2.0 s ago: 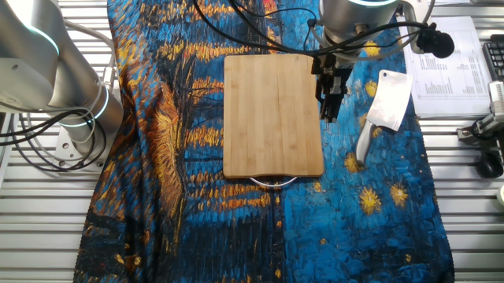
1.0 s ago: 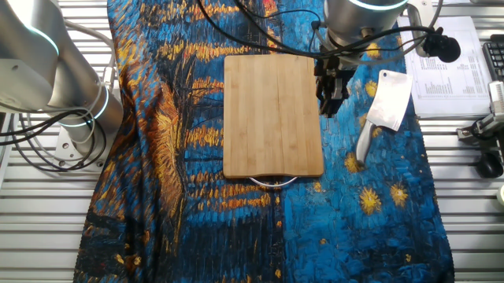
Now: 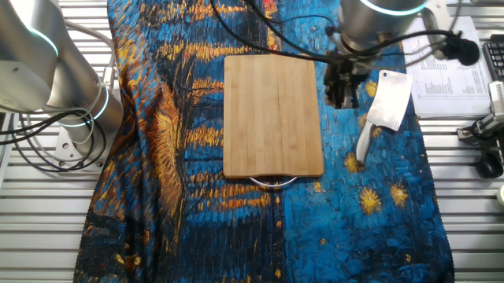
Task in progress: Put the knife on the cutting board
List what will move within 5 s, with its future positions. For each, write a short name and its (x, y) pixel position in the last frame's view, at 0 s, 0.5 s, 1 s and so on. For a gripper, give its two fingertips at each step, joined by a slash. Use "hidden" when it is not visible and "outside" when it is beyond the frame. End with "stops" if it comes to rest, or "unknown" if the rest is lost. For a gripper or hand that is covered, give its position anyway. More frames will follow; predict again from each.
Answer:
gripper: (333, 104)/(333, 104) (345, 112)/(345, 112) (358, 119)/(358, 119) (373, 118)/(373, 118) (373, 120)/(373, 120) (371, 121)/(371, 121) (372, 127)/(372, 127) (371, 128)/(376, 130) (368, 124)/(384, 130) (366, 126)/(382, 132) (368, 127)/(376, 130)

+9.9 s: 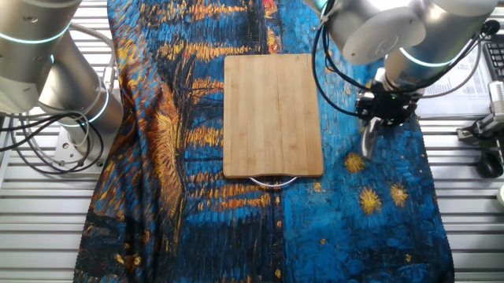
steel cleaver knife: (385, 107) (387, 105) (380, 105) (370, 104) (361, 103) (357, 102) (356, 102) (354, 103) (343, 105) (320, 106) (309, 106)
gripper: (367, 124)/(375, 127) (367, 122)/(376, 125) (361, 122)/(370, 124) (352, 122)/(361, 124) (345, 121)/(354, 123) (341, 121)/(350, 123) (341, 121)/(351, 123) (341, 121)/(350, 123) (331, 123)/(340, 124) (308, 125)/(318, 126) (299, 125)/(308, 126)

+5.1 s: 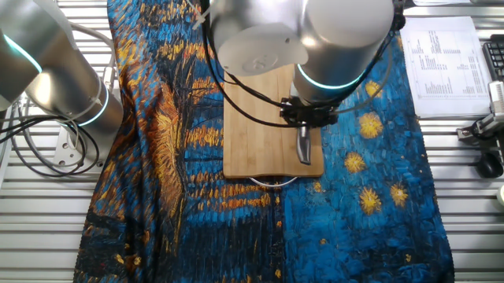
steel cleaver knife: (308, 106) (308, 107) (302, 107) (288, 106) (280, 104) stops
gripper: (299, 125)/(308, 126) (299, 125)/(308, 127) (290, 128)/(299, 129) (276, 126)/(285, 126) (268, 122)/(277, 122) (267, 122)/(276, 123) (267, 123)/(276, 123) (267, 122)/(277, 123) (265, 122)/(279, 123) (274, 118)/(291, 119) (292, 109)/(305, 113)

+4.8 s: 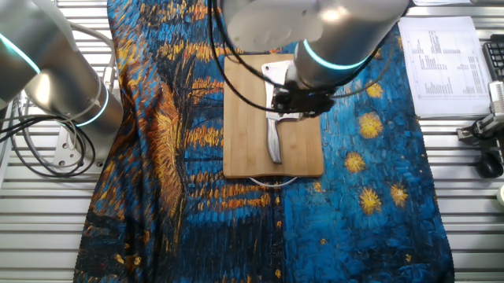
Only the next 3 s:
gripper: (284, 113)/(301, 116) (311, 108)/(315, 110) (335, 113)/(335, 113) (338, 114)/(338, 114) (339, 114)/(339, 114) (337, 127)/(337, 127) (338, 145)/(338, 145)

